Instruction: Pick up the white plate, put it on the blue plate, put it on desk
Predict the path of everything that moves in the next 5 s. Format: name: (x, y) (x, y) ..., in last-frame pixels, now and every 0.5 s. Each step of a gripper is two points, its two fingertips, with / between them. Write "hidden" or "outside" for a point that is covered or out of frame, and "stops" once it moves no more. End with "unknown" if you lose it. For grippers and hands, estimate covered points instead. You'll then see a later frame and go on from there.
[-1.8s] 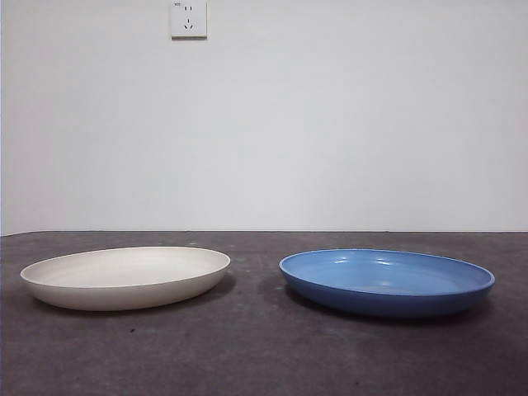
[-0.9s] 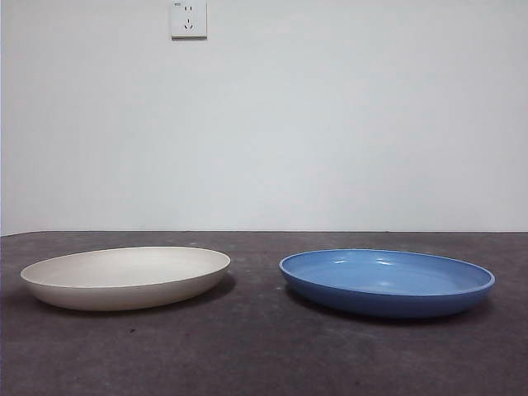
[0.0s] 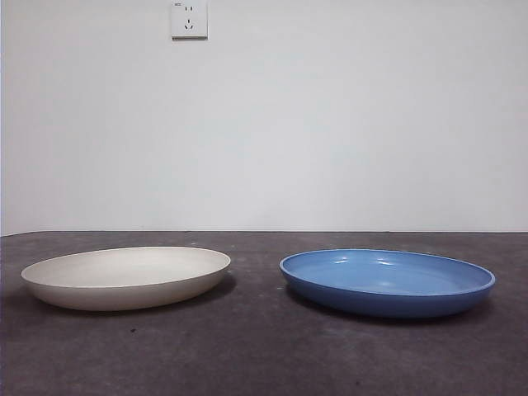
white plate: (125, 278) (125, 278) (125, 278) (125, 278) (125, 278) (125, 278) (125, 278) (129, 279) (139, 262) (189, 203) (274, 161)
left gripper: outside outside (25, 23)/(0, 58) (66, 92)/(3, 123) (88, 169)/(16, 187) (94, 234)/(22, 245) (84, 264)/(24, 268) (69, 275)/(39, 273) (67, 245)/(55, 240) (114, 184)/(103, 181) (193, 151)/(184, 148)

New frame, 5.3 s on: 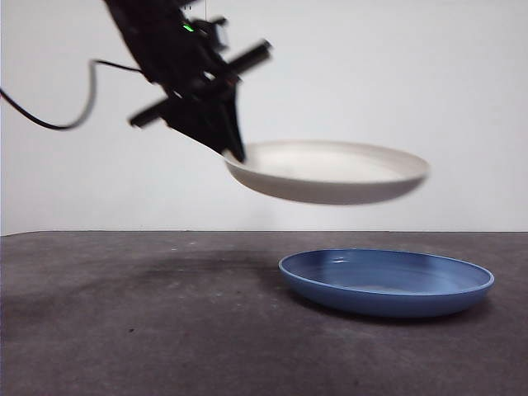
white plate: (327, 172) (372, 231) (382, 267) (384, 271) stops
left gripper: (243, 162)/(233, 159) (285, 214)/(276, 211) (297, 242)/(279, 243) (315, 210)/(266, 225) (265, 8)/(218, 38) (165, 0)/(119, 32) (154, 0)/(108, 44) stops
right gripper: outside outside outside outside outside outside outside (472, 175)/(526, 194) (448, 231)/(510, 245) (445, 265)/(489, 275) (458, 277)/(481, 275)

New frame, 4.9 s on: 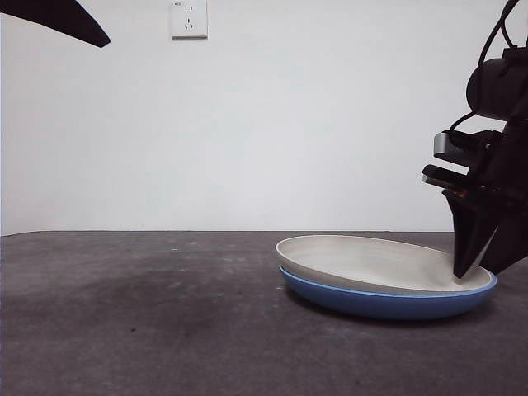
white plate: (384, 271) (382, 271) (378, 242) (343, 192) (289, 200) (261, 241) (259, 262) stops
blue plate: (388, 285) (386, 285) (382, 255) (347, 203) (292, 212) (264, 255) (262, 274) stops
right gripper: (458, 277)/(482, 276) (463, 278)/(477, 274) (457, 231)/(470, 226) (423, 192)/(434, 189) (370, 203)/(381, 202) (344, 242)/(353, 241) (342, 263)/(353, 263) (324, 238)/(373, 256) (351, 128)/(402, 151) (423, 24)/(475, 59) (478, 0)/(526, 31)

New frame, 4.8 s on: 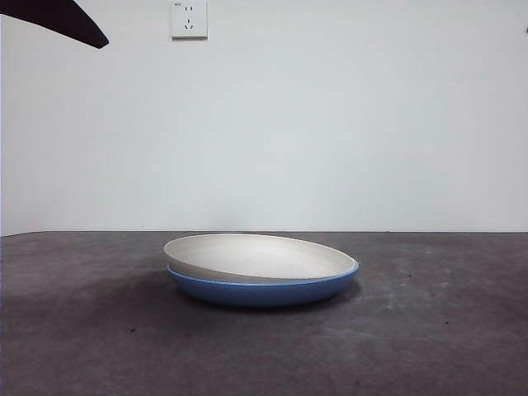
left gripper: (152, 0)/(106, 45) (151, 0)/(106, 45) (130, 9)/(121, 19) (129, 9)/(121, 17) (126, 2)/(119, 10) outside outside outside outside outside outside
right gripper: (478, 0)/(526, 31) outside (512, 0)/(518, 2) (512, 0)/(518, 0) outside outside outside outside outside outside outside

